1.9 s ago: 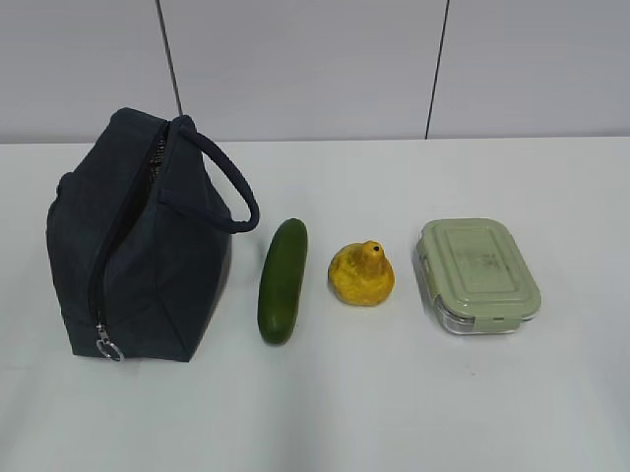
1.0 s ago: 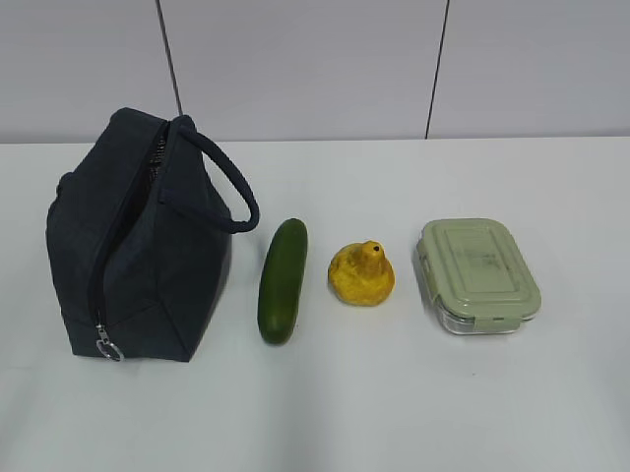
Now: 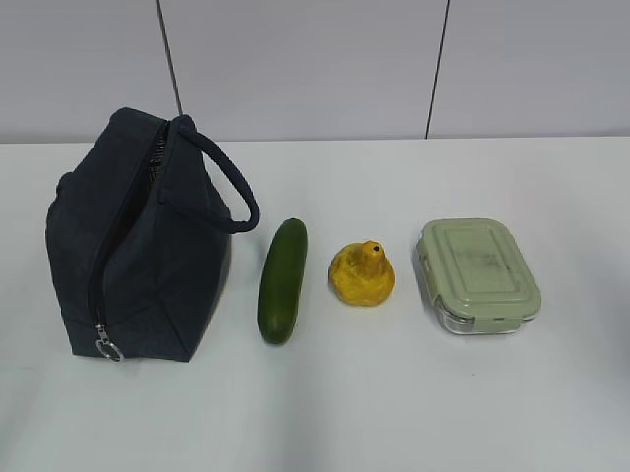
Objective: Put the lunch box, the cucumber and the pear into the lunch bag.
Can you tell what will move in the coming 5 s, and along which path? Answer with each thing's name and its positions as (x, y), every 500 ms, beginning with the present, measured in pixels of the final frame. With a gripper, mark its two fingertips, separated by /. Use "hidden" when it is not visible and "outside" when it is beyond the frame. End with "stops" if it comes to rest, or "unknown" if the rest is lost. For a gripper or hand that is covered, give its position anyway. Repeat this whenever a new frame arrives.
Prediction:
robot's right gripper: outside outside (606, 171)/outside (576, 213)/(616, 222) (530, 223)/(561, 237) (527, 177)/(555, 192) (556, 208)/(586, 217) (529, 260)/(553, 269) (518, 246)/(550, 257) (499, 275)/(527, 290) (491, 270)/(518, 285)

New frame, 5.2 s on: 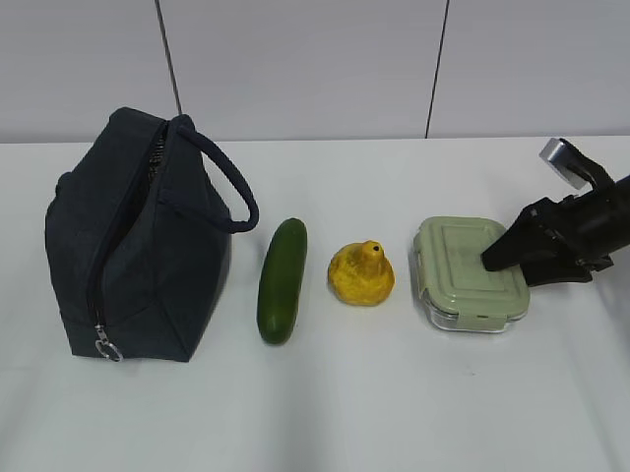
robot's left gripper: outside outside outside outside outside outside outside outside outside (13, 188)/(48, 179) (47, 216)/(74, 208)
robot's right gripper: (489, 266)/(515, 281) (483, 261)/(508, 278) (482, 260)/(505, 276) (484, 262)/(502, 274) stops

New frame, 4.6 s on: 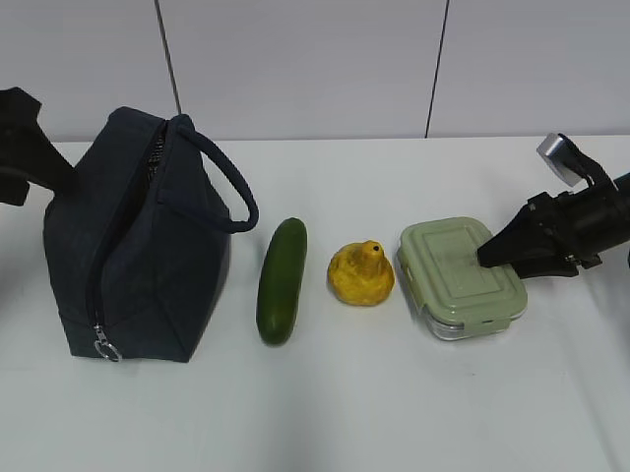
dark blue lunch bag: (140, 242) (140, 242) (140, 242) (133, 226) (144, 223) stops
robot's left gripper: (34, 198)/(67, 188) (54, 217)/(75, 210) (83, 222)/(88, 221) (82, 186)/(82, 186) (100, 185)/(101, 184) stops
robot's right gripper: (484, 261)/(501, 273) (484, 261)/(501, 273) (484, 261)/(501, 273) (484, 261)/(500, 273) (480, 255)/(496, 267) (479, 252)/(495, 265) (480, 253)/(495, 265) (484, 263)/(500, 274) (484, 267)/(505, 282) (481, 265)/(507, 284) (476, 274)/(501, 295)

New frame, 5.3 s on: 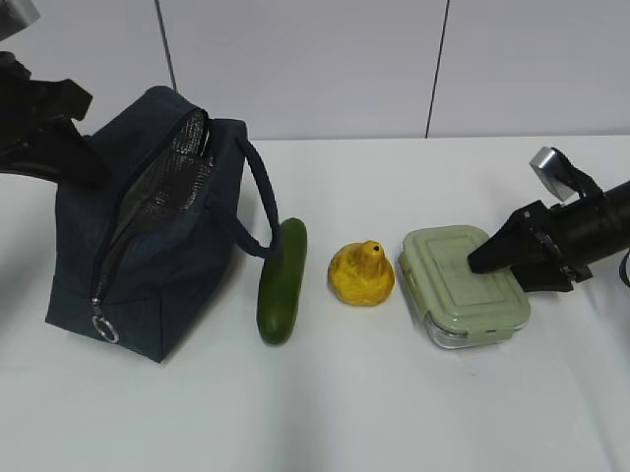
green-lidded lunch box: (464, 285) (462, 286) (460, 287) (460, 287) (460, 284) (463, 274) (463, 267) (465, 241) (463, 201) (444, 160) (361, 134)
robot's right gripper: (475, 269)/(497, 288) (478, 268)/(494, 282) (479, 269)/(493, 282) (478, 268)/(492, 281) (477, 265)/(492, 279) (482, 254)/(497, 266) (481, 247)/(496, 261) (484, 222)/(499, 235) (485, 179)/(499, 195) (468, 140)/(482, 159) (383, 110)/(395, 133)

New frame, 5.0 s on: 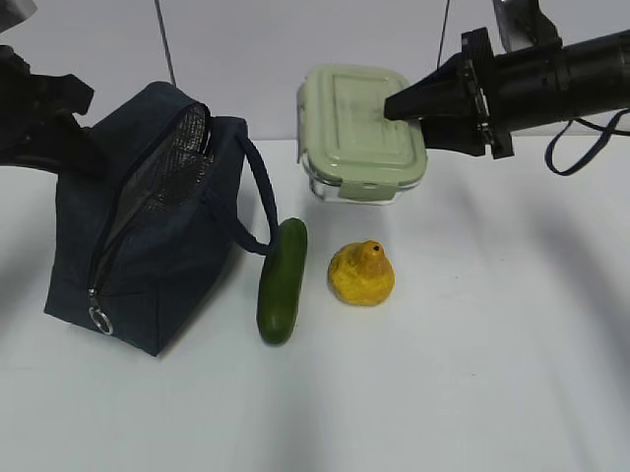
dark blue lunch bag: (147, 219) (148, 217) (151, 213) (145, 212) (143, 208) (144, 206) (147, 205) (168, 212) (185, 218) (188, 220) (190, 222)
green-lidded lunch box: (361, 134) (253, 79) (201, 82) (206, 108) (222, 145) (234, 166) (230, 178) (215, 185) (217, 194) (221, 203) (220, 214)
robot's left gripper: (103, 174)/(103, 174) (104, 171)/(105, 171) (110, 165)/(110, 165) (112, 162)/(112, 162) (113, 158)/(113, 158) (121, 149)/(121, 149) (129, 142)/(130, 142) (150, 140)/(150, 140) (183, 146)/(183, 145) stops
robot's right gripper: (383, 110)/(395, 133) (286, 48)/(301, 76) (240, 57)/(263, 81) (243, 85)/(266, 105) (245, 123)/(269, 137) (258, 149)/(283, 159) (244, 157)/(271, 165) (228, 156)/(255, 169) (234, 173)/(261, 184) (236, 185)/(263, 194) (234, 189)/(265, 197)

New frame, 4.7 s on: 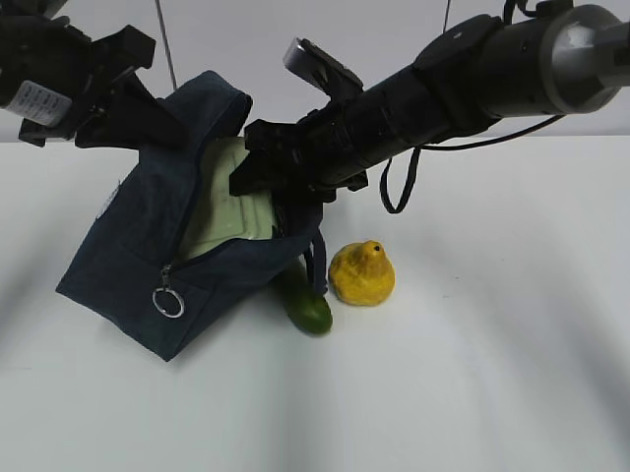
green-lidded lunch box: (222, 206) (217, 220) (212, 234) (207, 247) stops
yellow pear: (361, 273) (361, 273) (361, 273) (361, 273) (361, 273) (361, 273) (361, 273) (361, 273) (359, 275) (358, 276) (364, 227)
robot's left gripper: (183, 145)/(184, 145) (184, 146)/(184, 146) (176, 155)/(176, 155) (161, 168)/(161, 168) (153, 172)/(153, 172) (153, 178)/(153, 178) stops
robot's right gripper: (234, 185)/(264, 195) (237, 193)/(267, 200) (247, 164)/(277, 166) (348, 200)/(368, 189) (363, 229)/(383, 218) (352, 253)/(385, 234) (348, 264)/(381, 246) (349, 261)/(378, 245) (350, 272)/(378, 256) (359, 270)/(376, 261) (365, 215)/(382, 207)

